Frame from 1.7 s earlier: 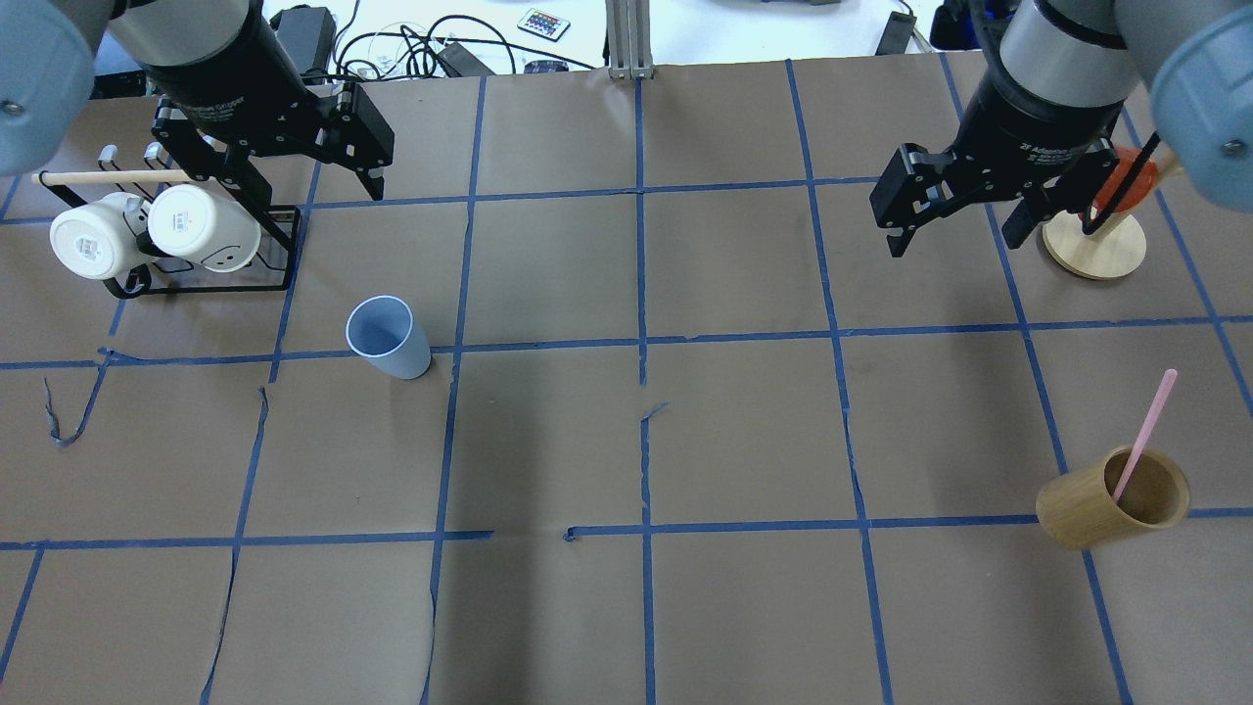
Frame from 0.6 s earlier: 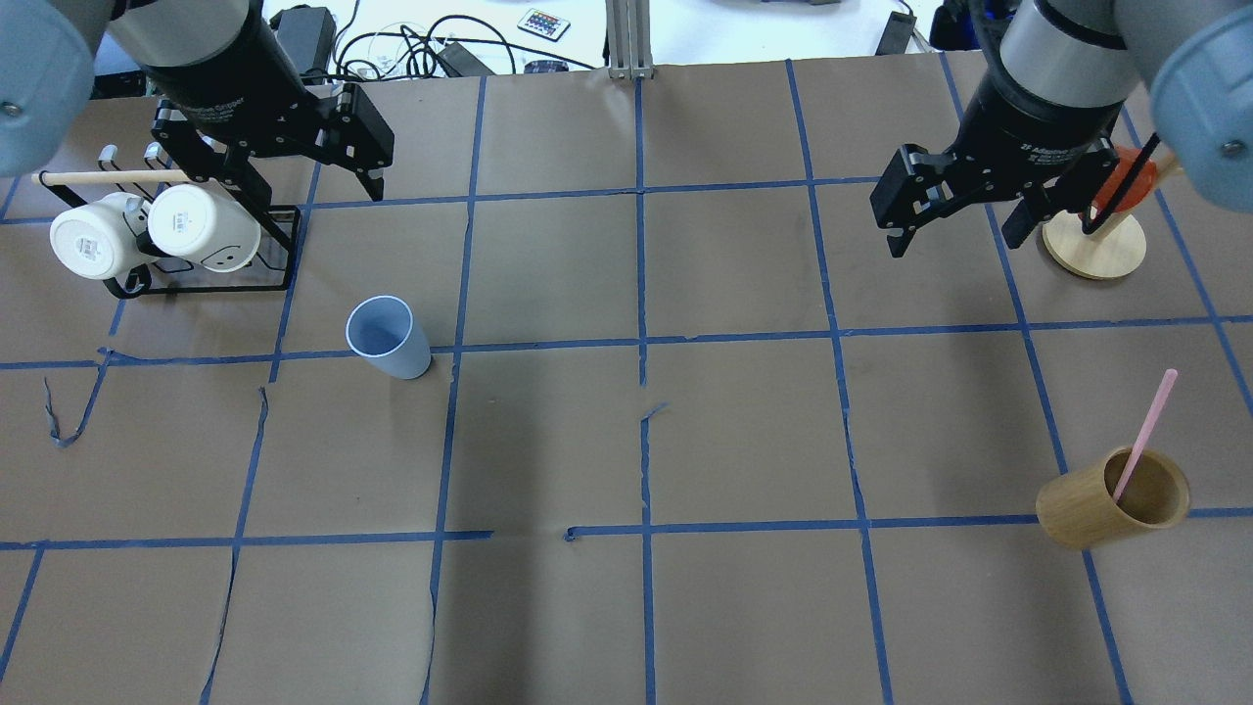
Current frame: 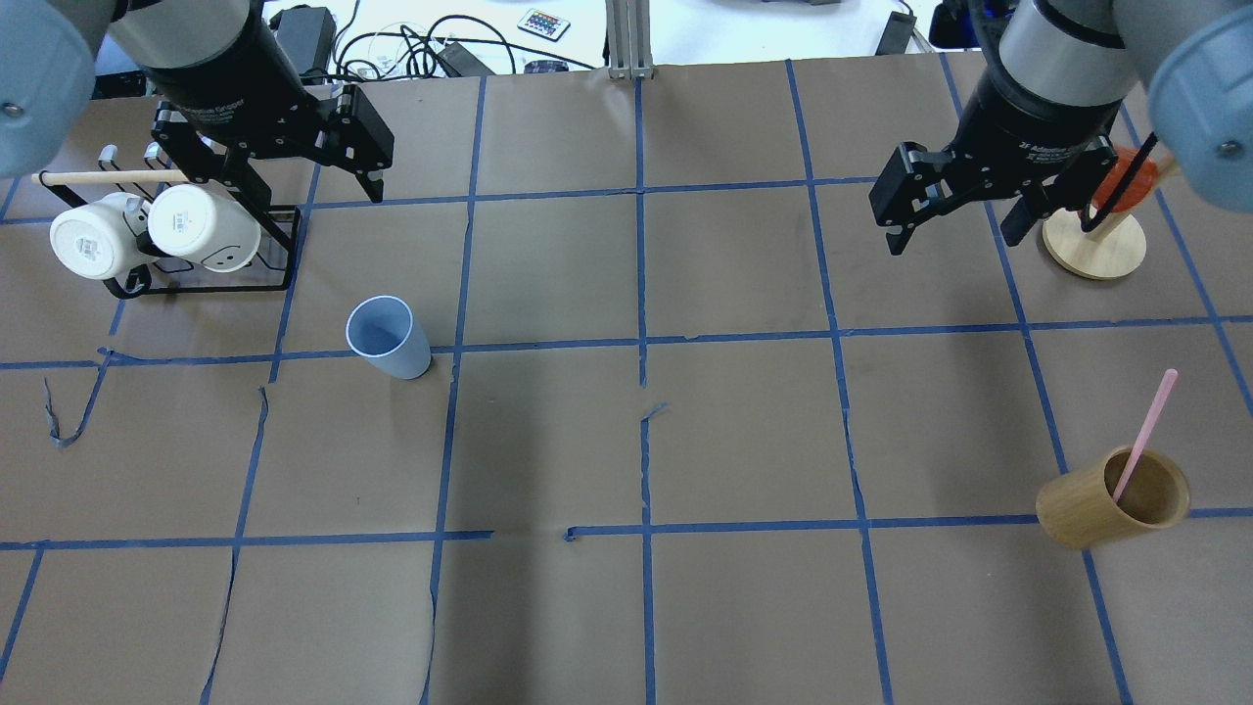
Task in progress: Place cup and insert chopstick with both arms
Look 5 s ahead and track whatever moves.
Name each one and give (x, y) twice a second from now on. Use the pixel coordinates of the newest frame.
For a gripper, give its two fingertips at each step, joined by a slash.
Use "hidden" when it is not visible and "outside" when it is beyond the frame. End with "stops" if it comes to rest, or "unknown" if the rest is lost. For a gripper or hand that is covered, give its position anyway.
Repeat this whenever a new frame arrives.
light blue cup: (390, 337) (390, 337) (390, 337) (390, 337) (390, 337) (390, 337) (390, 337) (390, 338) (391, 340) (444, 311) (543, 271)
robot's left gripper: (273, 203)/(375, 194) (273, 203)/(375, 194) (272, 203)/(374, 194) (223, 211)/(325, 207) (183, 262)/(272, 256) (231, 294)/(311, 288) (279, 319)/(356, 312) (312, 342)/(378, 335) (345, 350)/(368, 348) (387, 319)/(391, 319) (518, 279)/(521, 278)
robot's right gripper: (896, 245)/(1002, 238) (897, 244)/(1003, 237) (900, 245)/(1006, 239) (905, 240)/(1011, 233) (983, 244)/(1089, 234) (1098, 267)/(1200, 256) (1158, 313)/(1250, 299) (1150, 360)/(1237, 343) (1130, 387)/(1210, 372) (1129, 402)/(1181, 393) (1140, 408)/(1163, 405)

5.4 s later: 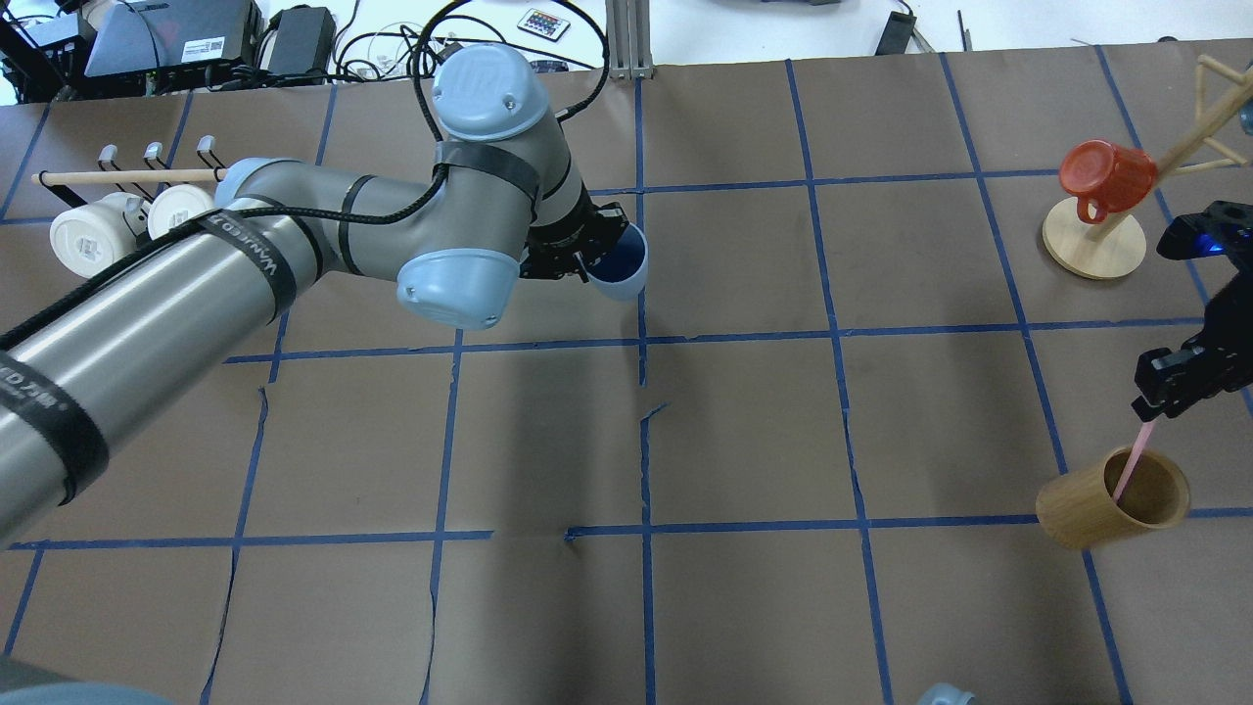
light blue cup: (615, 260) (648, 264) stops
pink chopstick: (1137, 448) (1141, 447) (1166, 440) (1186, 383) (1141, 319) (1060, 260) (870, 173) (691, 150) (659, 179) (652, 200) (660, 213)
robot's left gripper: (586, 273)/(589, 271) (617, 275)/(621, 273) (618, 281)/(622, 279) (615, 283)/(620, 280) (575, 271)/(616, 254) (472, 243)/(528, 231) (370, 216)/(436, 208) (325, 234)/(403, 228) (288, 236)/(389, 229) (295, 241)/(395, 231) (296, 249)/(396, 239)
robot's right gripper: (1140, 412)/(1164, 409) (1155, 409)/(1167, 407) (1192, 382)/(1200, 380) (1225, 315)/(1233, 314) (1245, 239)/outside (1108, 181)/(1118, 181) (887, 99)/(896, 98) (697, 89)/(705, 89) (653, 117)/(661, 117) (656, 150)/(664, 151) (647, 143)/(677, 144)

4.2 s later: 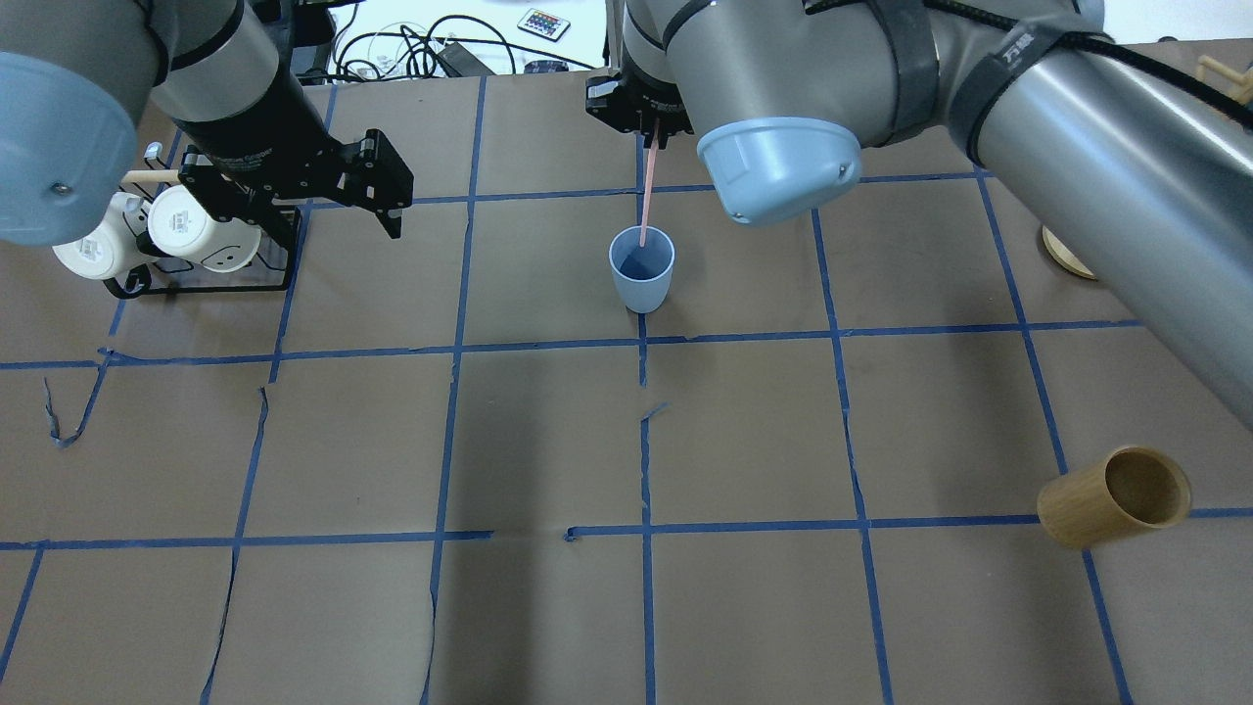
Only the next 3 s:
pink chopstick: (648, 194) (656, 206) (663, 219) (671, 232) stops
robot's right gripper: (654, 136)/(662, 136) (656, 153)/(664, 153) (642, 135)/(707, 137) (734, 138)/(831, 135) (850, 178)/(951, 166) (915, 242)/(1020, 227) (920, 257)/(1027, 244)

